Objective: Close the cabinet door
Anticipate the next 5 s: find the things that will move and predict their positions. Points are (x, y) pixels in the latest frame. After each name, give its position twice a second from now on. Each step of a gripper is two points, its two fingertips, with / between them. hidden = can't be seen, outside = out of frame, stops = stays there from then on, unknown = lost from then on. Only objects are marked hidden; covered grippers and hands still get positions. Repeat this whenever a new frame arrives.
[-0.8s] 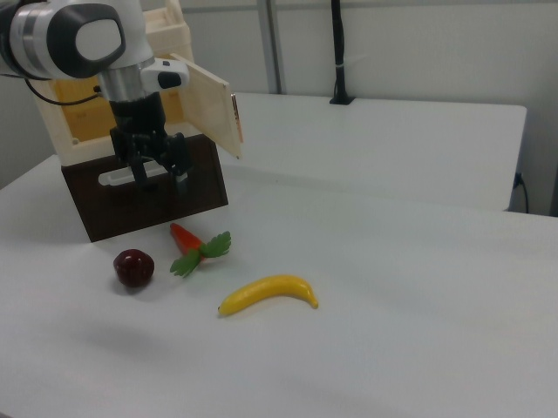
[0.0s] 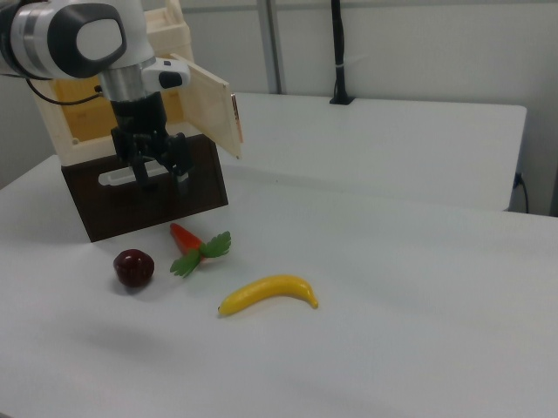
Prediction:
cream cabinet door with orange handle: (208, 104) (208, 104) (208, 104) (208, 104) (208, 104) (208, 104) (192, 105) (166, 108) (141, 110) (129, 106) (122, 100)
gripper: (182, 193)/(147, 184) (175, 197)/(160, 193) (170, 195)/(170, 195) (189, 125)/(189, 125) (220, 49)/(220, 49) (226, 62)/(226, 62) (212, 69)/(211, 69) (185, 82)/(185, 82) (136, 87)/(136, 86) (77, 88)/(77, 88) (83, 88)/(83, 88)

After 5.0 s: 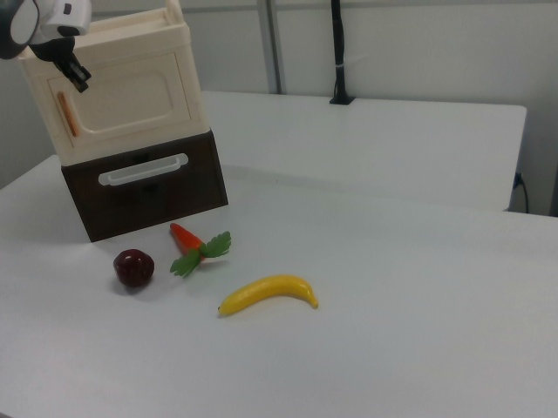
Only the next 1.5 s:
gripper: (83, 88)/(83, 88) (114, 118)/(114, 118) (157, 166)/(157, 166) (168, 192)/(167, 192)

